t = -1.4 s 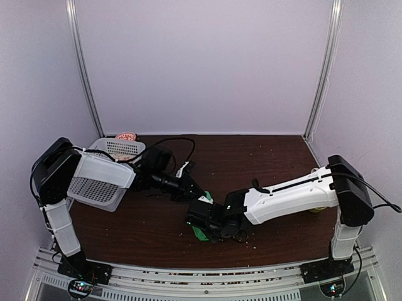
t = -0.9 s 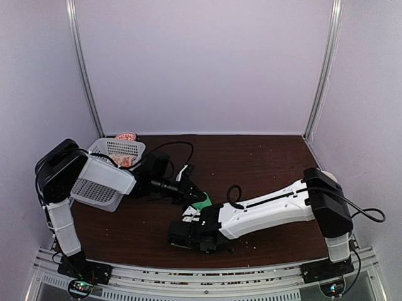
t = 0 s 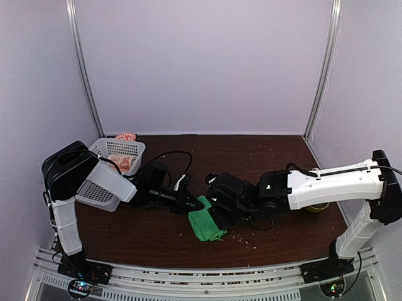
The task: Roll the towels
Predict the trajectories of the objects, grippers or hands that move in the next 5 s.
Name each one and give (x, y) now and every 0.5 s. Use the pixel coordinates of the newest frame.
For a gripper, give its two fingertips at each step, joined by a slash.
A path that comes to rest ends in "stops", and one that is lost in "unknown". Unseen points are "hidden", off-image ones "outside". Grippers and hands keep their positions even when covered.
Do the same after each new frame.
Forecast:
green towel: (207, 219) (204, 221) (201, 223) (202, 221) (203, 219) (203, 219) (207, 208) (199, 191) (190, 173) (182, 155) (178, 140)
left gripper: (203, 206)/(202, 208) (197, 209)/(195, 212) (190, 214)/(187, 216) (190, 213)/(187, 215) (193, 211)/(191, 213) (194, 210)/(192, 213) (185, 186)/(183, 188) (175, 174)/(176, 175) (165, 163)/(170, 164) (155, 151)/(163, 152) (152, 150)/(160, 151)
right gripper: (221, 229)/(210, 211) (216, 229)/(206, 211) (206, 235)/(196, 217) (203, 230)/(198, 216) (199, 223)/(202, 213) (199, 228)/(201, 218) (204, 218)/(207, 213) (196, 201)/(199, 198) (187, 184)/(189, 182) (177, 167)/(180, 166) (172, 153)/(176, 153)

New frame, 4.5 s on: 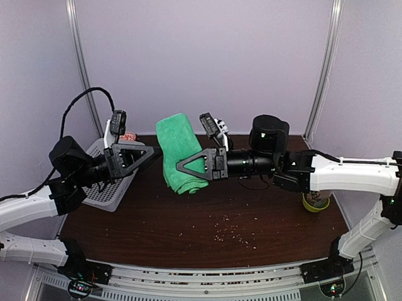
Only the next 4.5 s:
green towel: (181, 154) (178, 139) (160, 147) (162, 157) (137, 138) (106, 152) (105, 165) (110, 172) (110, 175) (109, 177)
left gripper: (154, 150)/(163, 151) (152, 150)/(160, 151) (146, 145)/(151, 147) (157, 145)/(157, 147) (133, 128)/(134, 131) (101, 146)/(97, 144) (98, 164)/(97, 158) (105, 171)/(105, 165) (102, 182)/(108, 165) (91, 187)/(103, 158)
right gripper: (177, 166)/(180, 164) (172, 152)/(175, 152) (156, 161)/(160, 160) (158, 170)/(162, 168) (183, 156)/(185, 153) (224, 162)/(226, 160) (227, 172)/(229, 170) (223, 175)/(225, 173) stops

